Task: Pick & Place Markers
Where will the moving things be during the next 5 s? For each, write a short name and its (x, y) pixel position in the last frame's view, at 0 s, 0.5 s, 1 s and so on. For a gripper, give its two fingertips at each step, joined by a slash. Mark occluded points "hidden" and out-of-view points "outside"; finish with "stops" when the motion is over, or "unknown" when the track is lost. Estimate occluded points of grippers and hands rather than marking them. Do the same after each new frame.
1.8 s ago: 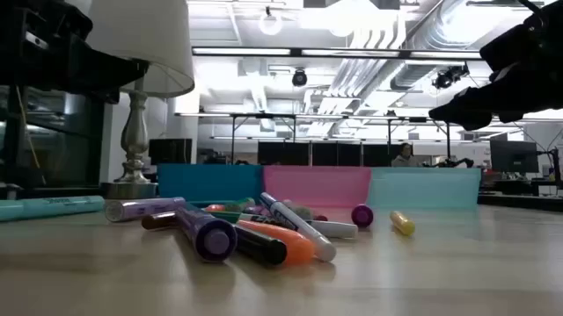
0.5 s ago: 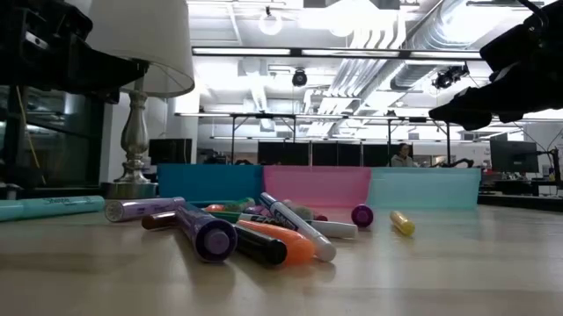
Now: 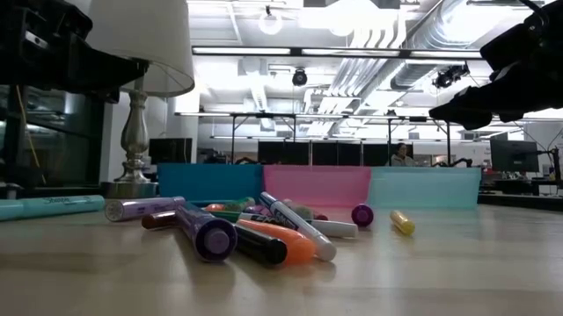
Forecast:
robot's right gripper: (450, 108)/(430, 117) (450, 108)/(430, 117) (450, 108)/(430, 117) (450, 108)/(430, 117) (450, 108)/(430, 117) (450, 108)/(430, 117) (450, 104)/(431, 117) (440, 69)/(424, 90) (412, 34)/(405, 57) (369, 81)/(375, 97) (387, 129)/(392, 144)

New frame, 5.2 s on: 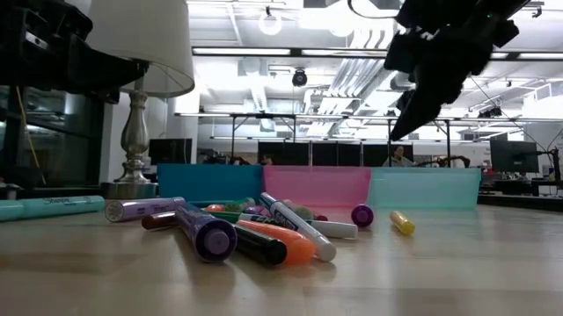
yellow highlighter: (402, 222) (402, 222) (402, 222) (402, 222) (402, 222) (402, 222) (402, 222) (405, 222) (418, 224) (421, 223) (419, 219)
robot's right gripper: (400, 127)/(391, 139) (436, 120)/(400, 123) (457, 149)/(400, 139) (475, 188)/(402, 175) (456, 195)/(384, 178) (439, 197)/(372, 183) (448, 231)/(380, 217) (439, 232)/(395, 225) (446, 251)/(416, 247) (433, 250)/(425, 249) (421, 232)/(414, 230)

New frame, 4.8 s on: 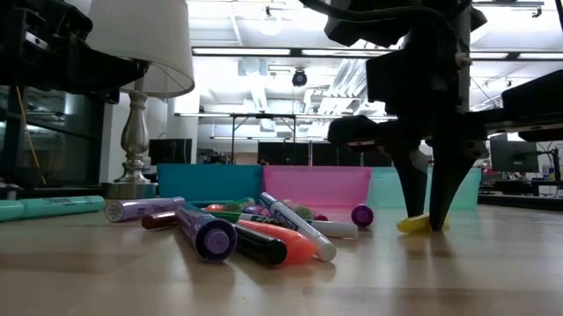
yellow highlighter: (423, 223) (412, 213) (410, 177) (419, 148) (415, 142) (410, 161) hidden hidden hidden hidden hidden
robot's right gripper: (431, 247)/(424, 245) (411, 227)/(405, 225) (410, 175)/(406, 174) (426, 148)/(424, 148) (417, 146)/(416, 145) (414, 163)/(412, 162) (406, 178)/(403, 176) (412, 179)/(408, 176) (412, 165)/(401, 159) (408, 151)/(389, 148) (377, 172)/(354, 166)

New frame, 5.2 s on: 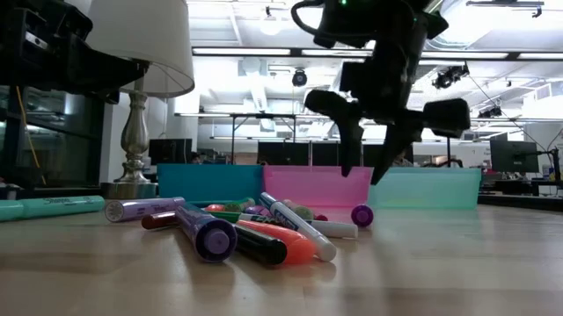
magenta marker: (362, 216) (360, 216) (364, 217) (365, 215) (367, 214) (362, 193) (343, 164) (317, 136) (312, 155) hidden hidden
robot's right gripper: (370, 185)/(346, 178) (368, 211)/(342, 203) (383, 231)/(353, 226) (396, 233)/(382, 232) (396, 232)/(384, 230) (383, 205)/(374, 204) (346, 167)/(341, 164) (315, 136)/(313, 135) (314, 159)/(312, 157) (318, 178)/(316, 176) (319, 179)/(317, 177)

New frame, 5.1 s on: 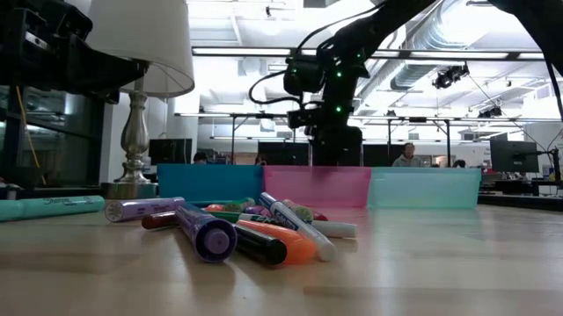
thin red and white marker: (310, 216) (310, 216) (310, 216) (310, 216) (310, 216) (310, 216) (310, 216) (316, 216) (324, 217) stops
thick purple marker: (204, 231) (204, 231) (204, 231) (204, 231) (204, 231) (204, 231) (204, 231) (204, 232) (204, 233) (202, 233) (176, 234)
black Expo marker: (248, 241) (248, 241) (248, 241) (248, 241) (248, 241) (248, 241) (248, 241) (248, 241) (248, 241) (246, 241) (223, 242)
blue-capped white Expo marker: (297, 226) (297, 226) (297, 226) (297, 226) (297, 226) (297, 226) (297, 226) (298, 226) (299, 226) (297, 227) (286, 230)
brown marker: (170, 219) (170, 219) (170, 219) (170, 219) (170, 219) (170, 219) (170, 219) (152, 217) (129, 216) stops
orange highlighter: (216, 212) (216, 212) (216, 212) (216, 212) (216, 212) (216, 212) (212, 212) (194, 212) (174, 212) stops
pale green marker: (296, 212) (296, 212) (296, 212) (296, 212) (296, 212) (296, 212) (295, 212) (292, 212) (288, 212) (283, 212) (261, 211)
robot's right gripper: (319, 180)/(317, 177) (308, 160)/(306, 156) (320, 152)/(316, 152) (350, 161)/(334, 160) (327, 176)/(306, 171) (324, 194)/(302, 188) (319, 207)/(298, 200) (325, 218)/(304, 213) (351, 234)/(329, 231) (360, 248)/(355, 247) (353, 248)/(350, 248)

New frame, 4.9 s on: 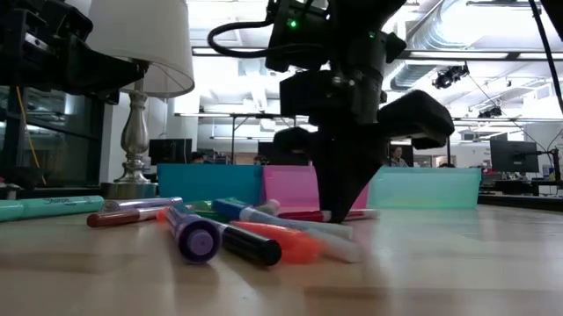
thin red and white marker: (327, 216) (327, 216) (322, 201) (303, 153) (269, 66) (254, 5) hidden hidden hidden (242, 11) (233, 26)
thick purple marker: (193, 233) (110, 236) (105, 237) (130, 237) (122, 237) (130, 237) (141, 236) (136, 237) (130, 237) stops
black Expo marker: (238, 241) (166, 246) (157, 246) (193, 243) (226, 240) stops
robot's left gripper: (141, 76)/(135, 72) (140, 81)/(135, 77) (142, 70)/(136, 66) (146, 61)/(142, 57) (164, 61)/(155, 51) (202, 23)/(195, 9) outside outside outside (260, 5)/(260, 3) (243, 69)/(244, 68)
robot's right gripper: (358, 249)/(354, 248) (339, 243)/(336, 242) (323, 196)/(322, 195) (302, 182)/(301, 181) (258, 47)/(258, 48) outside outside outside outside outside outside

